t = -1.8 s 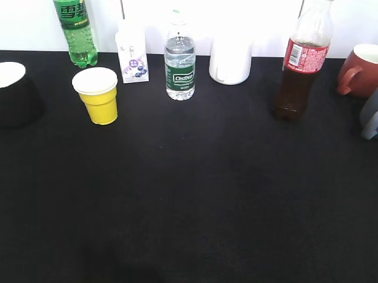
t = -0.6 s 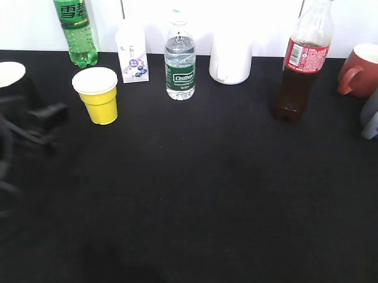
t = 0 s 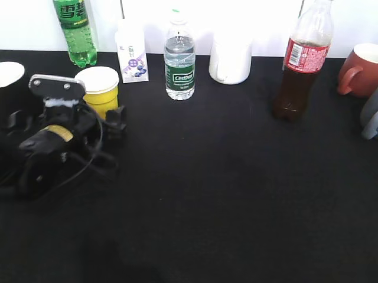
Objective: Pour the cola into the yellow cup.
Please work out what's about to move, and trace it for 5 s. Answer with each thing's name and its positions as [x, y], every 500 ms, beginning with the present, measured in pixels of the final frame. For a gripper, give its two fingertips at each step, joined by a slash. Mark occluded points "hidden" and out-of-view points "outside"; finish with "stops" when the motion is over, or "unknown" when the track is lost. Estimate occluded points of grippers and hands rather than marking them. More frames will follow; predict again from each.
yellow cup: [99, 94] [102, 93] [117, 98] [132, 102] [135, 103] [135, 103] [135, 103] [139, 102] [171, 97] [205, 81] [227, 74]
cola bottle with red label: [303, 61] [303, 61] [303, 61] [303, 61] [303, 61] [303, 60] [304, 59] [303, 53] [307, 17] [311, 10] [305, 12]
robot's left gripper: [89, 110]/[121, 112] [99, 105]/[120, 106] [144, 115]/[160, 129] [150, 113]/[164, 129] [150, 113]/[165, 129] [150, 113]/[165, 129] [150, 114]/[165, 129] [150, 114]/[165, 129] [191, 104]/[207, 123] [215, 94]/[234, 114] [231, 90]/[250, 109]
robot's right gripper: outside outside outside outside [315, 109]/[346, 104] [295, 93]/[322, 89] [282, 84]/[306, 79] [280, 78]/[298, 74] [285, 33]/[301, 11] [286, 30]/[303, 5] [288, 33]/[302, 1]

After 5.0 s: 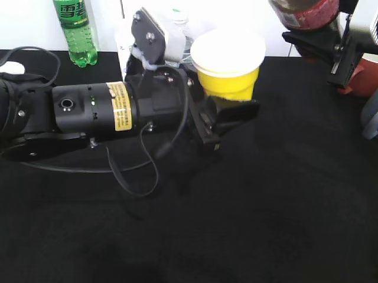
yellow cup: [227, 73] [227, 82] [226, 89] [224, 95] [222, 102] [226, 94] [209, 85] [126, 72] [95, 81] [95, 92] [95, 95]
cola bottle with red label: [305, 12] [304, 14] [304, 17] [304, 21] [304, 24] [314, 14] [320, 6] [315, 7] [314, 7] [314, 7] [309, 12]
robot's left gripper: [231, 88]/[250, 106] [228, 96]/[247, 114] [224, 99]/[243, 118] [222, 102]/[241, 120] [220, 116]/[237, 135] [220, 117]/[237, 137] [227, 101]/[245, 120] [135, 85]/[152, 94] [97, 96]/[116, 101] [99, 105]/[117, 110] [79, 123]/[104, 129]
robot's right gripper: [288, 33]/[302, 2] [295, 30]/outside [304, 28]/outside [305, 26]/outside [310, 22]/outside [307, 15]/outside outside outside outside outside outside

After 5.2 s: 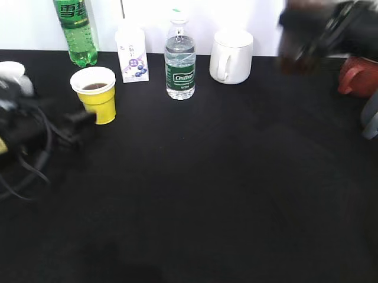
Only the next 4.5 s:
cola bottle with red label: [306, 15] [270, 50] [266, 56] [266, 58] [265, 61] [267, 63] stops
robot's left gripper: [64, 111]/[91, 118] [52, 72]/[82, 86] [53, 69]/[82, 83] [53, 70]/[82, 84] [54, 69]/[82, 83] [53, 88]/[80, 102] [25, 113]/[57, 117] outside outside outside
robot's right gripper: [283, 19]/[299, 12] [237, 79]/[251, 70] [249, 75]/[264, 69] [246, 80]/[261, 74] [241, 89]/[263, 81] [254, 108]/[277, 101] [307, 99]/[339, 92] [366, 69]/outside outside outside

